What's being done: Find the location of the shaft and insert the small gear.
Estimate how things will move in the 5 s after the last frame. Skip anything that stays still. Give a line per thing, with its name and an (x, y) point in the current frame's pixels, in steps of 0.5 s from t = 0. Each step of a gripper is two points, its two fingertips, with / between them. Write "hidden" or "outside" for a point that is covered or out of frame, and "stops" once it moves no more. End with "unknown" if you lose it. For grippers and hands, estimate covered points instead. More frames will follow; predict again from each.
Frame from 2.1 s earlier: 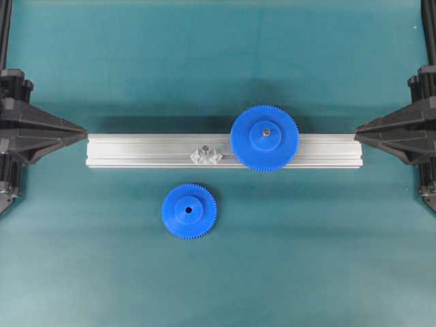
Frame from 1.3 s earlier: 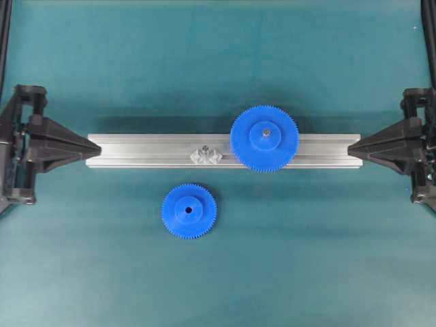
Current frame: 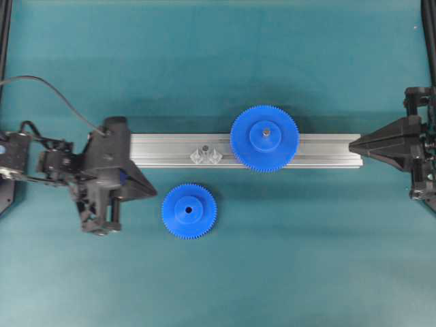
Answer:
robot's left gripper: (148, 206)/(148, 208) (168, 217)/(168, 219) (179, 221)/(179, 223) (186, 223)/(186, 225) (186, 223)/(186, 225) (187, 224)/(187, 226) (189, 211)/(186, 238) (195, 202)/(191, 246) (194, 202)/(190, 246) (192, 205)/(189, 248) (191, 205)/(188, 248)

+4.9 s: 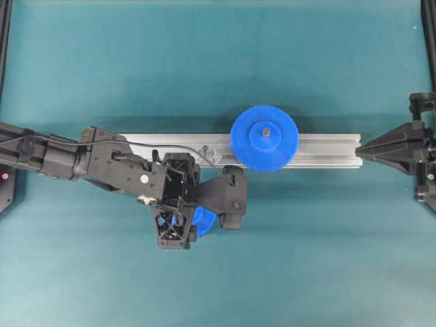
small blue gear: (189, 211) (189, 211) (189, 211) (190, 208) (193, 199) (198, 186) (201, 172) (204, 158) (207, 152) stops
robot's left gripper: (191, 205)/(188, 248) (189, 211)/(186, 241) (189, 211)/(186, 241) (190, 206)/(185, 238) (194, 197)/(188, 230) (199, 184)/(194, 218) (203, 166)/(198, 200) (205, 150)/(199, 183) (210, 151)/(205, 183) (211, 150)/(207, 181) (206, 145)/(203, 176)

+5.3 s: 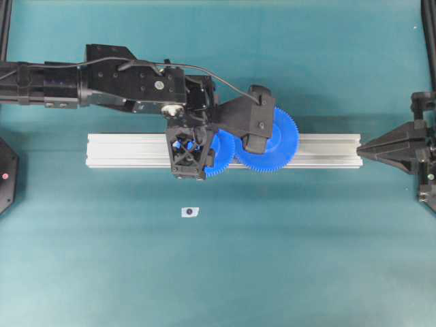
robot's left gripper: (206, 143)/(202, 174) (207, 143)/(204, 174) (207, 144)/(204, 175) (210, 135)/(207, 177) (212, 143)/(208, 186) (211, 142)/(207, 186) (208, 142)/(205, 185) (208, 138)/(204, 183) stops

